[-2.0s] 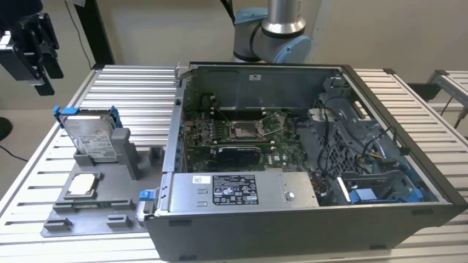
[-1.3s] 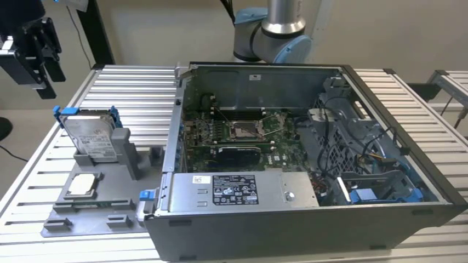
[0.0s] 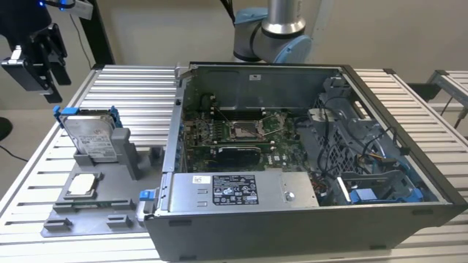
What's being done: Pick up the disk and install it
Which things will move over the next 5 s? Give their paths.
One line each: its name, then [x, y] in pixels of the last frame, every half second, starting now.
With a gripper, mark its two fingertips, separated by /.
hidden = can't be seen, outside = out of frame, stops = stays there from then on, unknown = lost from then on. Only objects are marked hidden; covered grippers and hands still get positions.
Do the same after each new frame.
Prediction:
gripper: [65, 74]/[50, 103] [66, 76]/[50, 105] [67, 79]/[51, 107] [69, 82]/[52, 110] [71, 85]/[54, 113] [73, 88]/[56, 117] [75, 92]/[58, 121] [77, 96]/[60, 124] [79, 98]/[63, 127] [81, 101]/[65, 130] [83, 104]/[68, 133]

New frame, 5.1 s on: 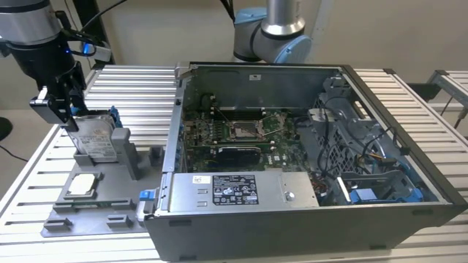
gripper: [83, 104]/[68, 133] [84, 107]/[69, 136] [85, 109]/[70, 138] [85, 109]/[70, 138] [86, 109]/[71, 138] [86, 111]/[71, 139] [86, 111]/[71, 140] [86, 110]/[71, 139] [86, 110]/[71, 139] [81, 128]/[81, 128] [81, 128]/[81, 128]

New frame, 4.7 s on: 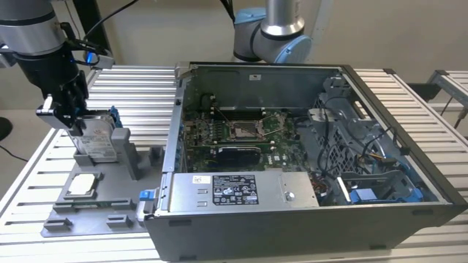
hard disk in blue caddy: [94, 136] [94, 136] [94, 136] [94, 136] [93, 135] [93, 134] [92, 134] [92, 132] [91, 130] [90, 127] [88, 123]
gripper: [81, 128]/[81, 128] [81, 128]/[81, 128] [81, 128]/[81, 128] [80, 127]/[80, 127] [81, 127]/[81, 127] [81, 127]/[81, 127] [80, 127]/[80, 127] [79, 125]/[79, 125] [78, 123]/[78, 123] [76, 119]/[76, 119] [74, 115]/[74, 115]

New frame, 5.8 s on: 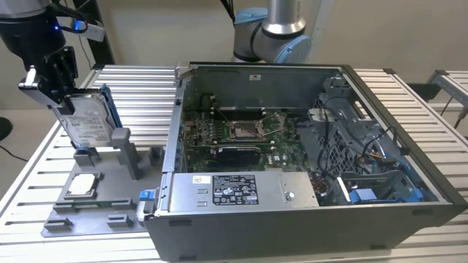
hard disk in blue caddy: [86, 118] [84, 114] [82, 110] [80, 106] [78, 102] [75, 98] [73, 93] [70, 88] [68, 83] [65, 77] [62, 72]
gripper: [70, 108]/[70, 108] [68, 103]/[68, 103] [66, 98]/[66, 98] [63, 94]/[63, 94] [61, 89]/[61, 89] [59, 85]/[59, 85] [56, 79]/[56, 79] [53, 73]/[53, 73] [50, 68]/[50, 68] [47, 62]/[47, 62] [43, 55]/[43, 55]

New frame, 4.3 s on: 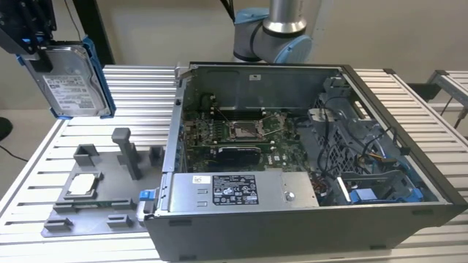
hard disk in blue caddy: [66, 80] [63, 74] [60, 68] [57, 61] [53, 54] [50, 47] [48, 45] [48, 44] [48, 44] [51, 44] [55, 44]
gripper: [48, 65]/[48, 65] [45, 58]/[45, 58] [41, 51]/[41, 51] [37, 43]/[37, 43] [33, 35]/[33, 35] [28, 26]/[28, 26] [26, 23]/[26, 23] [26, 23]/[26, 23] [26, 23]/[26, 23] [28, 23]/[28, 23] [34, 23]/[34, 23]

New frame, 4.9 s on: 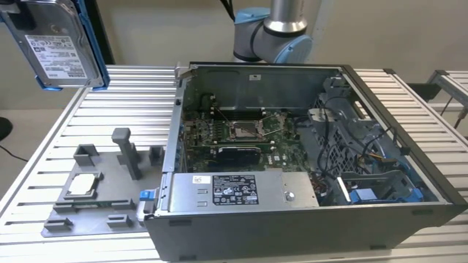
hard disk in blue caddy: [54, 44] [61, 44] [70, 44] [80, 45] [91, 45] [103, 45] [114, 45] [126, 45] [138, 45] [149, 45] [160, 45]
gripper: [33, 23]/[33, 23] [40, 23]/[40, 23] [51, 24]/[51, 24] [63, 24]/[63, 24] [75, 25]/[75, 25] [87, 25]/[87, 25] [100, 25]/[100, 25] [113, 26]/[113, 26] [125, 26]/[125, 26] [137, 26]/[137, 26] [148, 27]/[148, 27]

